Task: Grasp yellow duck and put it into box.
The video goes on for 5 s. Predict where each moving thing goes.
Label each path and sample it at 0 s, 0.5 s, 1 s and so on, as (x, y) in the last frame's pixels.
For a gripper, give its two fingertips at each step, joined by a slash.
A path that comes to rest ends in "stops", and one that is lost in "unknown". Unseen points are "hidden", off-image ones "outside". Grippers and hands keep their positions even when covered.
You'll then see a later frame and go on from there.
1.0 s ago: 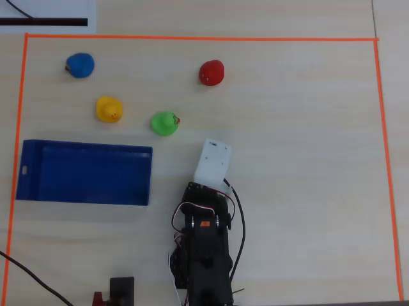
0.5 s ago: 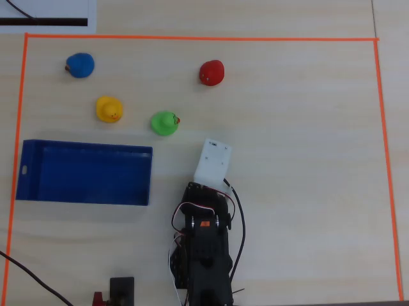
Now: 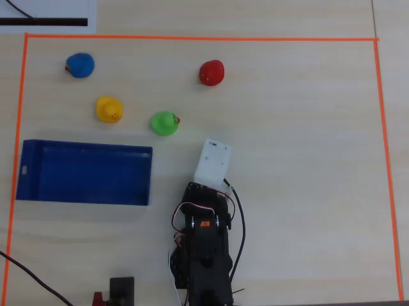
yellow duck: (109, 109) (109, 109) (109, 109) (109, 109) (109, 109) (109, 109) (109, 109) (110, 109) (112, 108) (114, 107) (122, 112)
gripper: (203, 188)/(202, 188) (203, 188)/(202, 188) (202, 188)/(202, 188) (202, 188)/(202, 188) (203, 186)/(180, 179) (206, 150)/(173, 132) (144, 132)/(107, 117) (128, 120)/(92, 106) (127, 119)/(92, 106) (122, 115)/(107, 107) (128, 101)/(124, 98)

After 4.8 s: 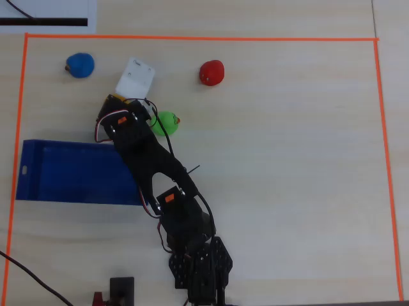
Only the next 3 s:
yellow duck: (115, 107) (133, 119) hidden hidden hidden (86, 182) (86, 182)
gripper: (120, 111)/(115, 109) (137, 123)/(132, 120) (112, 183)/(107, 182) (86, 179)/(80, 178) (99, 161)/(86, 158) (199, 144)/(199, 144) (205, 173)/(205, 173)

